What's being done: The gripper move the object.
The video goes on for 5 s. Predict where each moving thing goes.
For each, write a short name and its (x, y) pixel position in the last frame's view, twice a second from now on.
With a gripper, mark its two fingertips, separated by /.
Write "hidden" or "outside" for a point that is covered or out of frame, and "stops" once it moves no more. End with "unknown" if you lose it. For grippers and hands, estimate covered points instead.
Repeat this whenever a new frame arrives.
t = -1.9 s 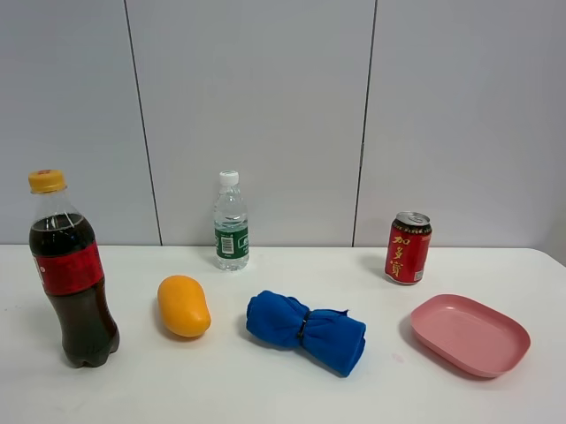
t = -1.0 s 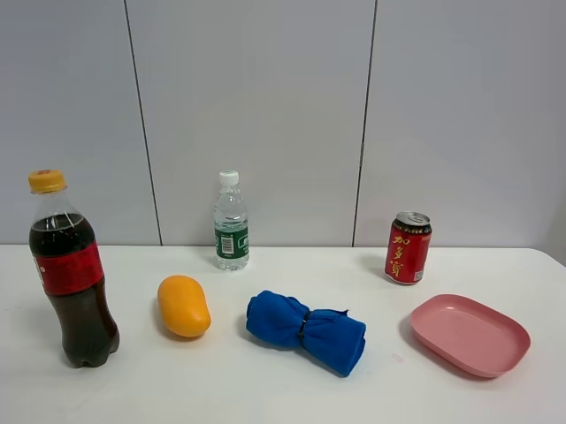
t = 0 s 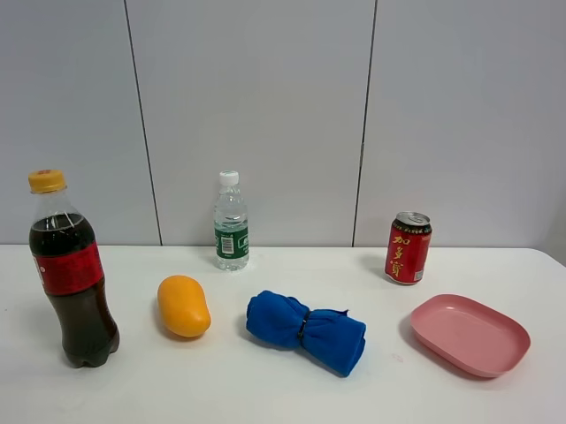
red drink can: (408, 248) (408, 248) (408, 248) (408, 248) (408, 248) (408, 248) (408, 248) (407, 248) (405, 224) (355, 159) (237, 162)
black robot gripper: outside outside outside (392, 164)/(465, 171) (390, 201)/(459, 201) (387, 207)/(451, 205) (379, 231)/(440, 230) (378, 251)/(430, 249) (379, 226)/(427, 223) (329, 161)/(378, 154) (205, 170)/(259, 154)

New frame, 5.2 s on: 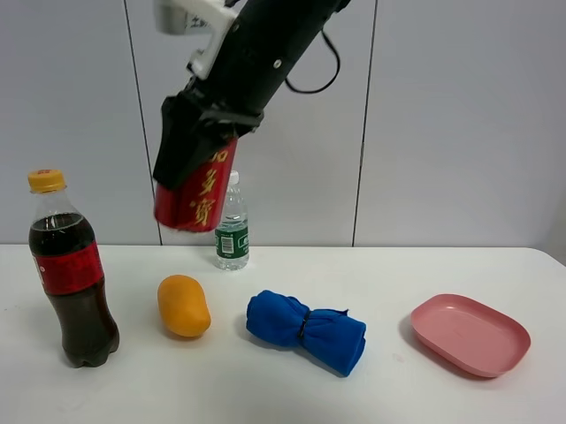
red drink can: (196, 176) (186, 297) (193, 324) (195, 339) (194, 346) (194, 352) stops
black robot gripper: (162, 185)/(218, 166) (159, 320)/(204, 283) (170, 351)/(210, 309) (172, 366)/(212, 320) (170, 373)/(213, 321) (165, 356)/(211, 301) (152, 239)/(201, 196) (214, 59)/(255, 36) (310, 69)/(358, 43) (389, 118)/(447, 87) outside

